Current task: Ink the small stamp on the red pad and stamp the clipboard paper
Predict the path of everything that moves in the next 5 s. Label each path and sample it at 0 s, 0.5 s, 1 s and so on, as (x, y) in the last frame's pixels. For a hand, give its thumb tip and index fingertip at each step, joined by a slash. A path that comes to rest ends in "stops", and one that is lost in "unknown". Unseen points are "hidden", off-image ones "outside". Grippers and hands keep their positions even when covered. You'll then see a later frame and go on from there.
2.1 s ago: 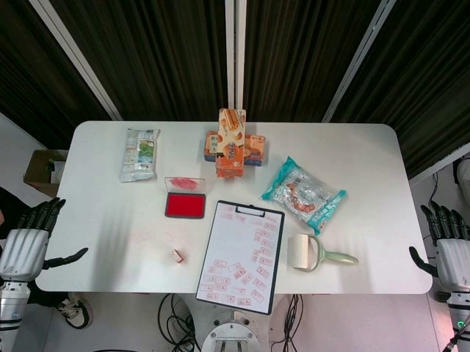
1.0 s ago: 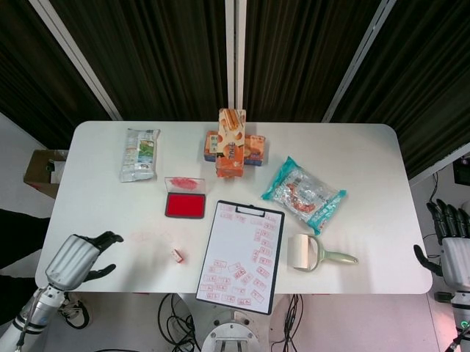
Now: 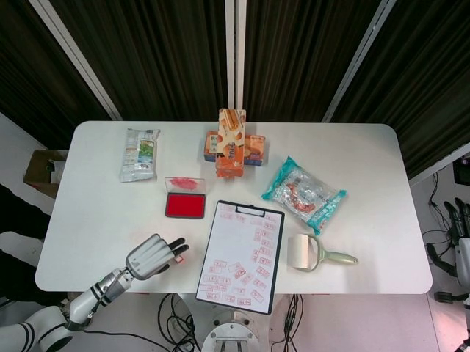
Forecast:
small stamp: (177, 256) (177, 256) (177, 256) (177, 256) (177, 256) (178, 255) (182, 239) (185, 212) (186, 203) stops
left robot hand: (169, 265)/(188, 247) (173, 264)/(187, 249) (175, 263)/(186, 251) (176, 262)/(186, 252) (175, 260)/(184, 250) (178, 260)/(183, 249) (183, 243)/(185, 233) (187, 216)/(189, 206) (187, 208)/(188, 197) stops

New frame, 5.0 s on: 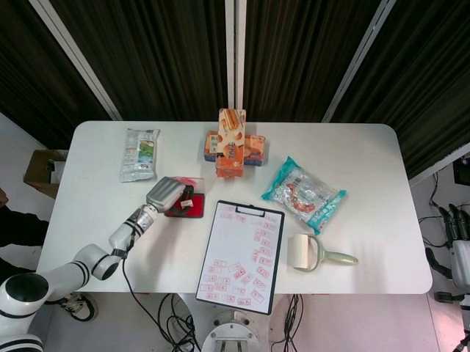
small stamp: (187, 204) (186, 203) (192, 219) (201, 257) (216, 263) (228, 261) (237, 260) (242, 259) stops
left robot hand: (189, 208)/(189, 198) (187, 207)/(188, 197) (194, 223)/(195, 213) (202, 262)/(206, 252) (216, 268)/(222, 258) (229, 266)/(234, 257) (238, 264)/(243, 255) (243, 264)/(248, 255) stops

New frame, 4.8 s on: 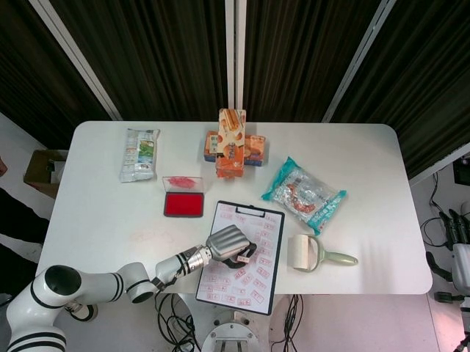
small stamp: (243, 260) (241, 259) (238, 255) (204, 243) (169, 233) (159, 232) (157, 234) stops
left robot hand: (245, 264)/(249, 255) (243, 263)/(247, 255) (240, 259)/(244, 250) (206, 247)/(209, 237) (172, 237)/(172, 227) (162, 236)/(162, 226) (160, 238)/(160, 228) stops

